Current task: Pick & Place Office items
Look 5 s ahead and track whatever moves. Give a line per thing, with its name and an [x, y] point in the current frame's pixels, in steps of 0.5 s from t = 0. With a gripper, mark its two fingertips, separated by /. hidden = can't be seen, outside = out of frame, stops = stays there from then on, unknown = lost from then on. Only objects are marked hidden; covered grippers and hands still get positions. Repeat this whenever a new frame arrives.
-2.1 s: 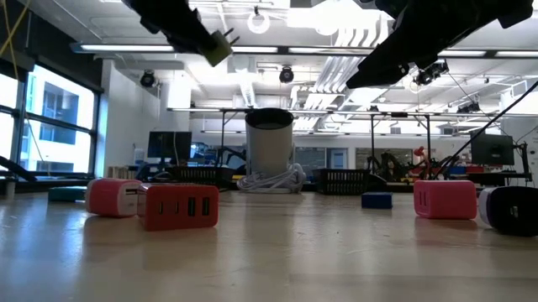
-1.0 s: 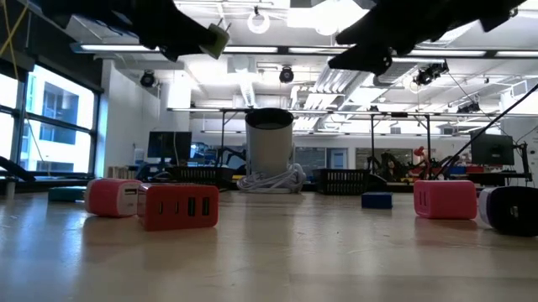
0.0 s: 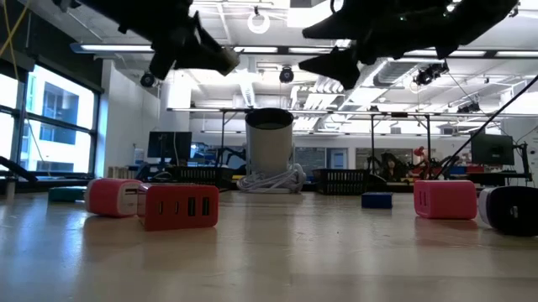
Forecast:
green plug charger: [226, 60] [239, 60] [252, 60] [266, 60] [276, 54] [279, 53] [281, 50] [281, 51] [281, 51] [281, 46] [285, 43]
robot's left gripper: [229, 58]/[230, 66] [245, 60]/[245, 71] [256, 58]/[255, 70] [267, 56]/[267, 68] [277, 49]/[277, 60] [278, 49]/[279, 60] [282, 45]/[283, 56] [282, 44]/[283, 55] [284, 41]/[285, 53] [286, 33]/[288, 46] [284, 14]/[289, 28]
robot's right gripper: [301, 39]/[297, 68] [295, 38]/[295, 66] [292, 36]/[295, 63] [292, 33]/[294, 60] [278, 33]/[281, 61] [275, 29]/[278, 57] [275, 32]/[279, 57] [277, 41]/[278, 52] [277, 40]/[278, 51] [277, 36]/[277, 48] [276, 32]/[277, 44]

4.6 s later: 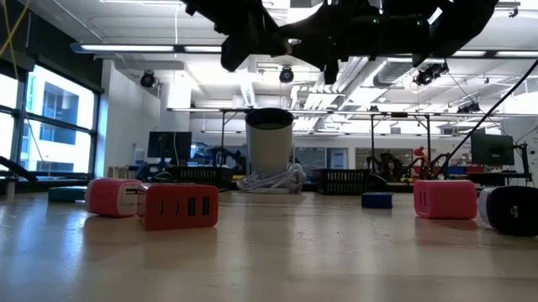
green plug charger: [282, 45] [286, 42] [290, 39] [294, 35] [300, 50] [310, 74] [330, 103] [345, 123] [348, 130] [350, 135] [354, 152]
robot's left gripper: [286, 32]/[288, 45] [282, 6]/[289, 23] outside/[278, 3] outside outside [175, 5]/outside [173, 27]/[165, 10] [172, 27]/[163, 9] [177, 35]/[169, 18] [182, 39]/[174, 21] [182, 41]/[173, 24]
robot's right gripper: [277, 36]/[277, 47] [276, 31]/[277, 42] [277, 35]/[277, 46] [294, 24]/[293, 35] [298, 39]/[298, 49] [306, 75]/[307, 82] [329, 98]/[331, 102] [342, 119]/[345, 121] [346, 131]/[349, 133] [342, 132]/[344, 134] [351, 150]/[353, 152]

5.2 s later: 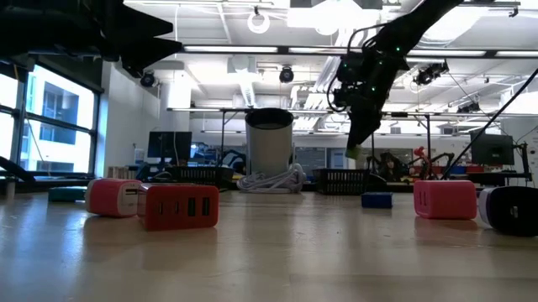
green plug charger: [353, 151] [351, 150] [353, 166] hidden hidden hidden hidden hidden hidden hidden hidden
robot's left gripper: [181, 43]/[173, 26] [181, 43]/[172, 26] [181, 45]/[171, 28] [187, 54]/[177, 38] [188, 55]/[179, 39] [188, 55]/[179, 39] [191, 59]/[184, 44] [178, 48]/[170, 33] [162, 40]/[149, 22] [151, 44]/[136, 26] [143, 50]/[129, 32]
robot's right gripper: [349, 147]/[350, 149] [347, 147]/[348, 148] [351, 166]/[352, 167] [353, 172]/[354, 173] [346, 171]/[347, 171] [346, 168]/[348, 165] [312, 78]/[314, 88] [334, 32]/[329, 46] [380, 15]/[367, 33] [397, 50]/[383, 69] [391, 71]/[378, 89]

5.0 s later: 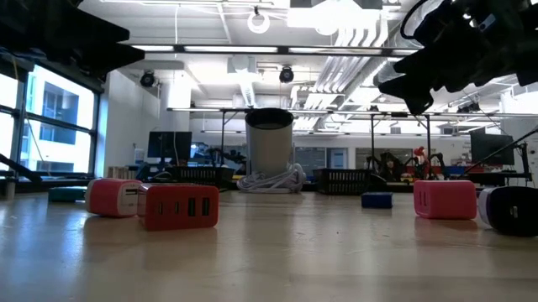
pink cube USB charger: [445, 200] [445, 200] [445, 200] [445, 200] [445, 200] [445, 200] [446, 200] [446, 200] [445, 200] [444, 196] [433, 145]
robot's right gripper: [391, 71]/[378, 89] [395, 108]/[380, 125] [435, 95]/[414, 120] [455, 159]/[431, 173] [438, 168]/[415, 174] [451, 168]/[426, 177] [457, 189]/[432, 194] [450, 198]/[426, 201] [453, 224]/[431, 223] [450, 222]/[433, 221] [413, 144]/[401, 148]

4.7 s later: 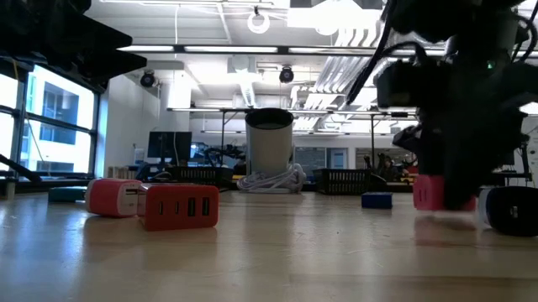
pink cube USB charger: [444, 193] [425, 114] [406, 34] [409, 38] [377, 61] [347, 70] [330, 79] [314, 89] [298, 91] [285, 83] [282, 83]
robot's left gripper: [145, 58]/[131, 38] [146, 56]/[131, 36] [146, 53]/[132, 33] [147, 42]/[133, 18] [166, 55]/[153, 28] [199, 63]/[186, 33] [233, 84]/[225, 61] [251, 81]/[249, 57] [252, 79]/[251, 50] [260, 92]/[262, 63] [284, 89]/[288, 61]
robot's right gripper: [442, 203]/[426, 204] [396, 97]/[387, 104] [399, 38]/[393, 46] [401, 35]/[393, 46] [367, 63]/[360, 70] [335, 74]/[331, 78] [325, 79]/[322, 82] [312, 98]/[311, 97] [286, 101]/[287, 95] [274, 89]/[275, 83] [282, 98]/[282, 91]

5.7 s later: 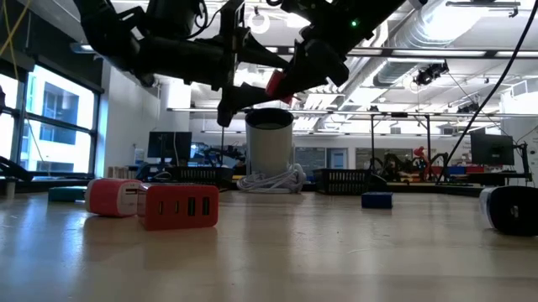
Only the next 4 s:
pink cube USB charger: [282, 86] [281, 85] [280, 84] [279, 84] [279, 85] [273, 75] [268, 53] hidden hidden
robot's left gripper: [284, 93]/[289, 65] [284, 91]/[288, 73] [285, 89]/[288, 72] [285, 89]/[288, 72] [284, 91]/[286, 76] [280, 75]/[282, 67] [274, 53]/[276, 48] outside outside
robot's right gripper: [274, 96]/[275, 90] [272, 93]/[273, 87] [270, 92]/[273, 83] [278, 87]/[280, 74] [304, 66]/[305, 57] [321, 81]/[319, 76] [316, 28]/[313, 46] outside/[316, 16] outside

